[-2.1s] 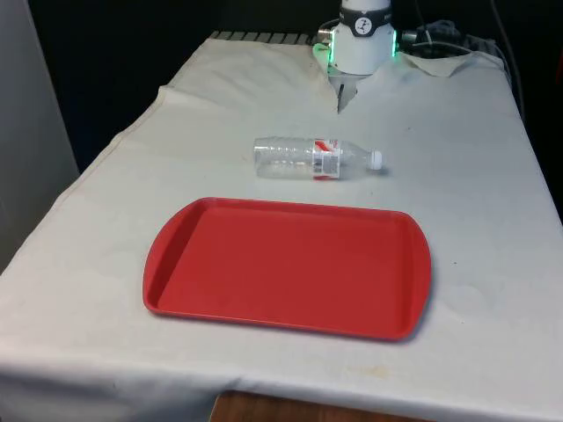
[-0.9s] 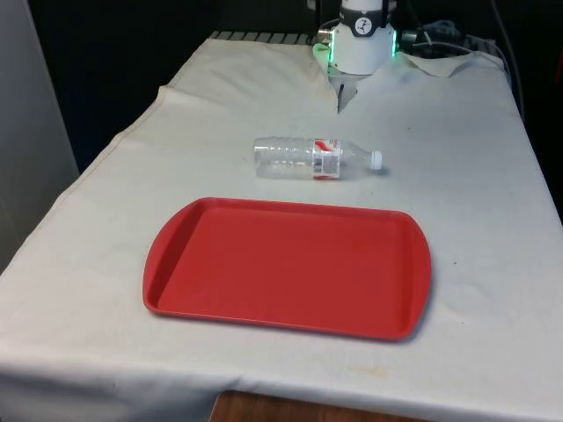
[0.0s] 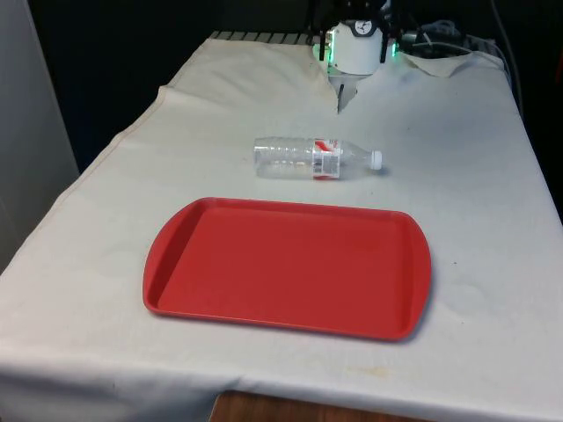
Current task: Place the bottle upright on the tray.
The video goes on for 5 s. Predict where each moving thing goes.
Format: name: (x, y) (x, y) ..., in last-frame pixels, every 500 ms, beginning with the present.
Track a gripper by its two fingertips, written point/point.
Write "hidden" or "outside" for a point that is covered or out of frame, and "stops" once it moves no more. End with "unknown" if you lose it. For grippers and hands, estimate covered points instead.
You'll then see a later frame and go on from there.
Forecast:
black two-finger gripper: (321, 59)/(383, 62) (318, 75)/(376, 78) (308, 84)/(365, 87) (299, 92)/(355, 94) (291, 100)/(345, 101) (289, 103)/(343, 102) (289, 105)/(341, 103) (289, 106)/(340, 102) (290, 109)/(338, 102) (292, 112)/(337, 103) (293, 115)/(336, 104)

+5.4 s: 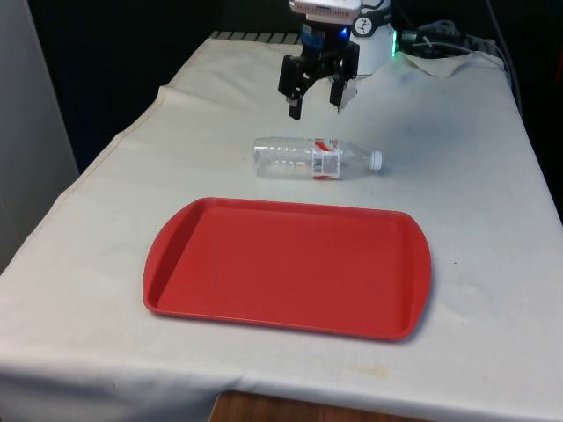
black two-finger gripper: (295, 117)/(335, 105) (297, 119)/(334, 104) (299, 120)/(332, 103) (301, 120)/(331, 102) (304, 121)/(330, 101) (307, 122)/(329, 101) (310, 123)/(328, 101) (316, 124)/(330, 102) (328, 125)/(334, 103) (328, 126)/(334, 103) (323, 126)/(329, 103)

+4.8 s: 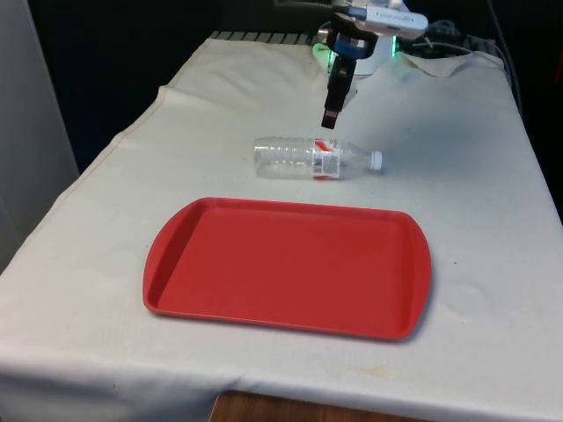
black two-finger gripper: (327, 127)/(333, 103) (312, 124)/(318, 102) (296, 122)/(302, 100) (290, 121)/(296, 98) (296, 119)/(301, 95) (307, 120)/(311, 94) (318, 131)/(320, 104) (325, 139)/(327, 112) (333, 146)/(334, 120) (327, 155)/(327, 130) (325, 159)/(325, 133)

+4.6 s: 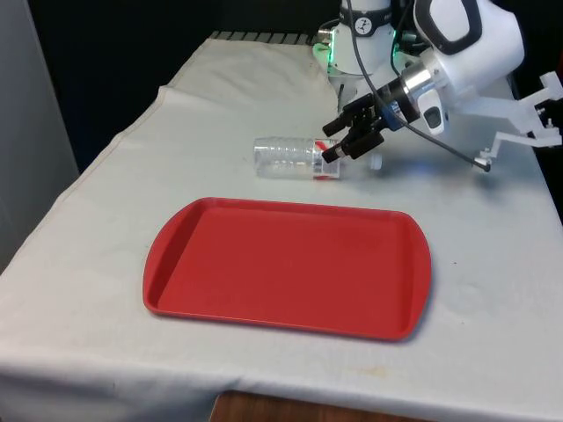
clear plastic bottle: (315, 159) (315, 159) (315, 159) (315, 159) (315, 159) (315, 159) (314, 156) (314, 150) (316, 144) (319, 143) (321, 141)
black two-finger gripper: (325, 157)/(325, 132) (325, 160)/(325, 133) (325, 162)/(324, 134) (323, 164)/(323, 137) (322, 167)/(322, 139) (323, 165)/(322, 141) (319, 158)/(320, 147) (318, 151)/(318, 141) (320, 146)/(321, 135) (323, 144)/(324, 132) (325, 143)/(326, 130)

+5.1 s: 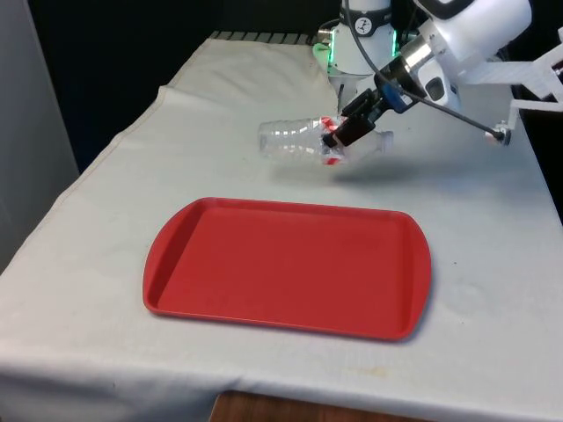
clear plastic bottle: (322, 141) (323, 143) (324, 140) (325, 133) (326, 127) (329, 116) (333, 105) (342, 94) (352, 87) (362, 82) (373, 77)
black two-finger gripper: (325, 142)/(326, 130) (325, 144)/(326, 132) (326, 141)/(327, 129) (327, 133)/(327, 122) (328, 126)/(328, 116) (330, 114)/(331, 105) (335, 101)/(335, 93) (342, 91)/(342, 84) (351, 83)/(350, 76) (360, 77)/(360, 70) (370, 72)/(369, 66)

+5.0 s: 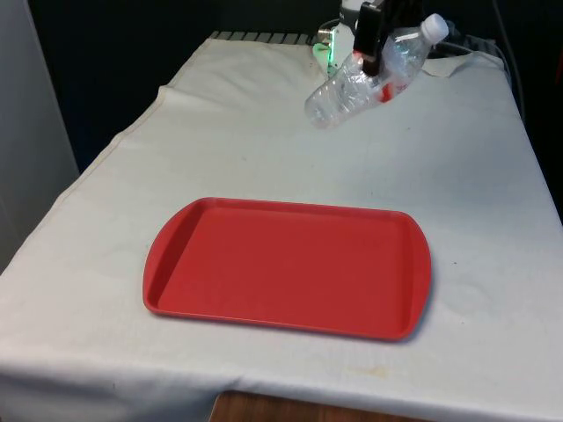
clear plastic bottle: (373, 77) (384, 79) (388, 86) (387, 92) (386, 97) (383, 106) (377, 120) (373, 128) (344, 145) (315, 162) (298, 172)
black two-finger gripper: (370, 72)/(369, 66) (380, 75)/(379, 68) (383, 84)/(385, 75) (381, 89)/(386, 80) (380, 94)/(387, 85) (377, 104)/(385, 94) (370, 119)/(381, 108) (364, 128)/(377, 119) (335, 145)/(349, 135) (306, 161)/(321, 151) (289, 171)/(304, 161)

